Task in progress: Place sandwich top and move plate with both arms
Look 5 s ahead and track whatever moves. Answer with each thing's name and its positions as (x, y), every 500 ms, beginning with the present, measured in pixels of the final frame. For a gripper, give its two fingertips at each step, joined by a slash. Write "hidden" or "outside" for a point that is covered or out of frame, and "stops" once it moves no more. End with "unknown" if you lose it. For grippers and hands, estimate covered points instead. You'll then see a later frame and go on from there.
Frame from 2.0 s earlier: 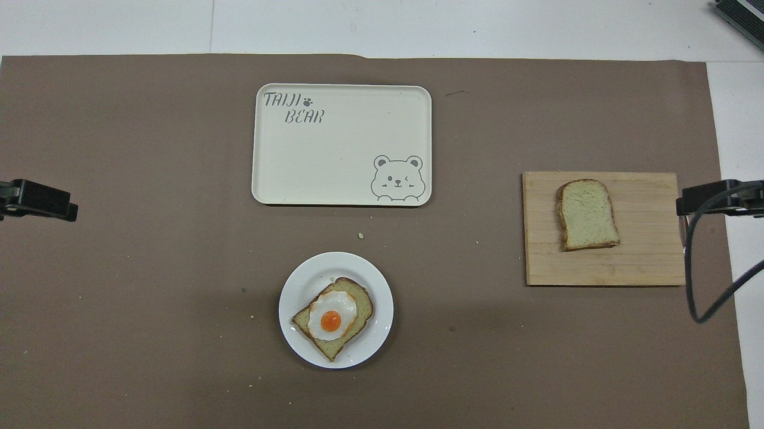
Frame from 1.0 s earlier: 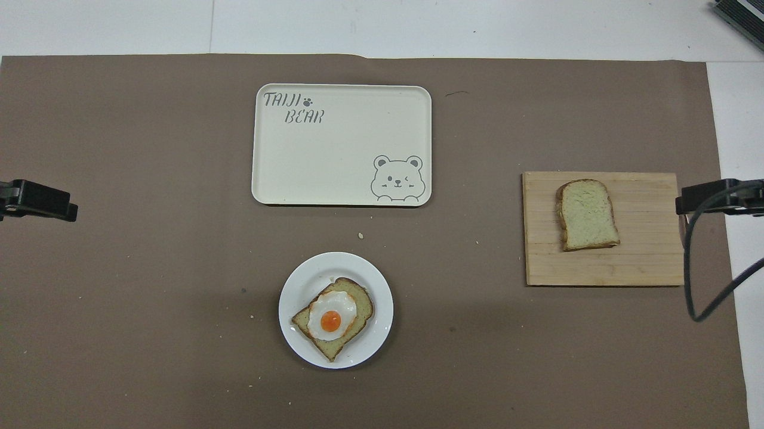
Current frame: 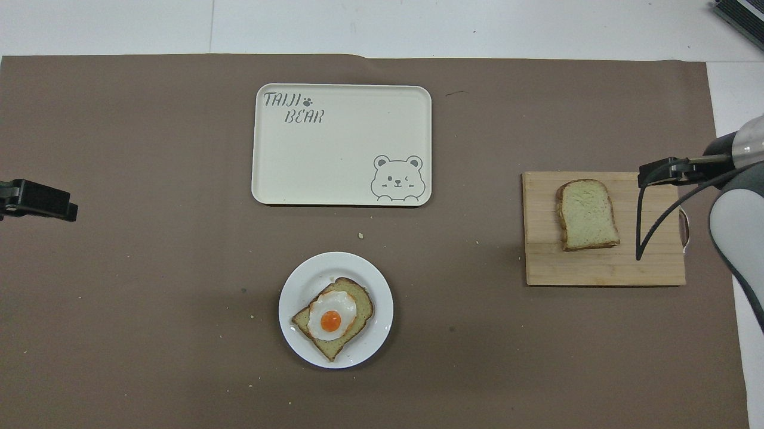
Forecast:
robot's right gripper: (705, 180)/(647, 181) (688, 168)/(636, 170) (684, 168)/(633, 169) (680, 169)/(629, 171) (679, 168)/(628, 170) (667, 163)/(618, 166) (662, 164)/(613, 166) (655, 162)/(607, 164) (632, 163)/(588, 161) (624, 187)/(585, 190) (628, 206)/(592, 210)

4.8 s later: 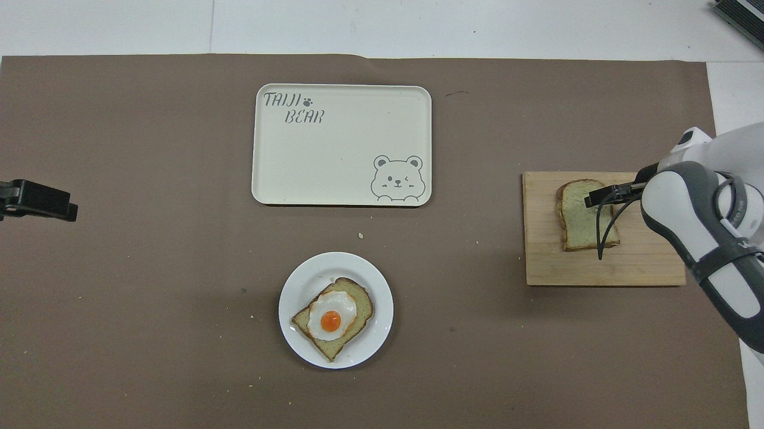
plain bread slice: (589, 214) (589, 214) (586, 215) (583, 214) (589, 208) (569, 219) (527, 232) (460, 244) (396, 253) (357, 273) (335, 293)
robot's right gripper: (627, 199)/(591, 204) (625, 213)/(594, 217) (612, 215)/(608, 215) (609, 213)/(608, 214) (619, 206)/(618, 206) (599, 216)/(598, 216) (559, 229)/(558, 229) (491, 242)/(489, 242) (425, 252)/(424, 252) (377, 278)/(375, 278) (361, 293)/(360, 293)

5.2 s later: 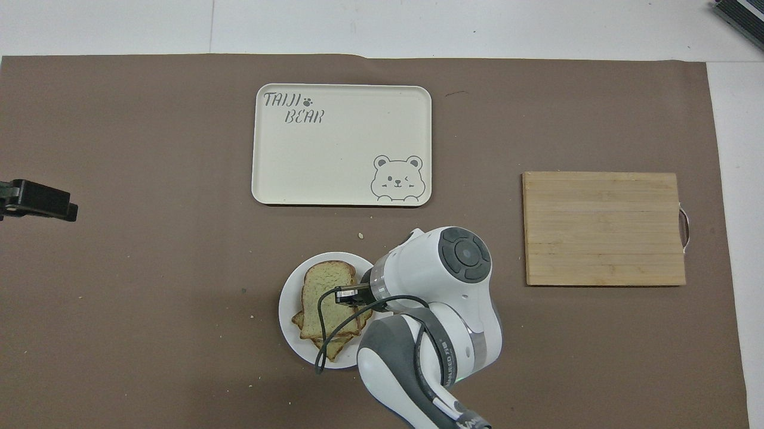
plain bread slice: (330, 300) (335, 303) (335, 303) (335, 303) (335, 303) (335, 303) (335, 303) (335, 303) (335, 303) (338, 303) (338, 285)
round white plate: (335, 310) (335, 310) (335, 310) (335, 310) (335, 310) (335, 310) (335, 310) (335, 310) (335, 310) (338, 310) (335, 294)
toast with fried egg: (333, 318) (333, 318) (333, 318) (333, 318) (333, 318) (333, 318) (333, 318) (333, 318) (333, 318) (335, 319) (332, 303)
robot's left gripper: (69, 213)/(0, 213) (69, 213)/(0, 213) (69, 213)/(0, 213) (69, 213)/(0, 213) (94, 217)/(29, 216) (183, 234)/(137, 233) (229, 258)/(198, 250) (268, 284)/(243, 275) (303, 303)/(279, 296) (302, 303)/(296, 302) (296, 300)/(294, 300)
robot's right gripper: (355, 302)/(353, 303) (368, 303)/(353, 303) (427, 256)/(385, 254) (502, 216)/(456, 218) (552, 205)/(498, 206) (618, 209)/(556, 205) (715, 207)/(643, 196) outside/(729, 199) outside/(716, 215) outside/(708, 220) outside/(709, 222)

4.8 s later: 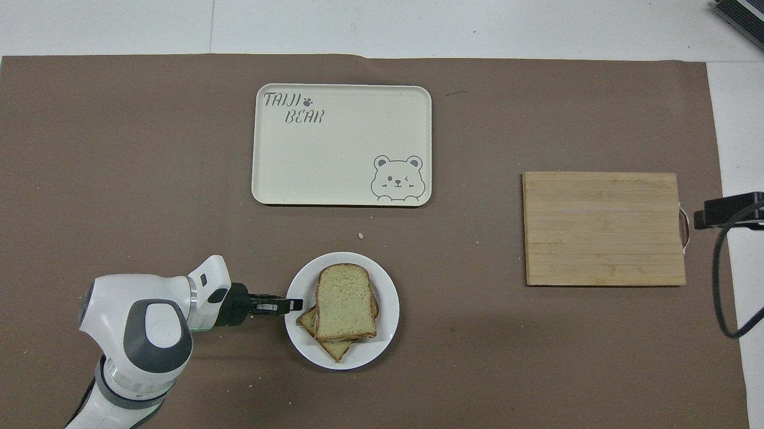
plain bread slice: (345, 303) (328, 262) (314, 214) (310, 140) (322, 130) (341, 135) stops
round white plate: (341, 311) (326, 271) (312, 225) (309, 151) (318, 141) (338, 145) stops
toast with fried egg: (339, 319) (323, 280) (310, 233) (307, 159) (317, 148) (337, 152) stops
robot's left gripper: (301, 302)/(299, 302) (280, 279)/(278, 280) (266, 225)/(265, 225) (263, 152)/(262, 153) (276, 143)/(275, 144) (302, 148)/(301, 149) (298, 133)/(282, 143) (241, 113)/(211, 128) (167, 131)/(124, 141) (82, 158)/(23, 162) (50, 170)/outside

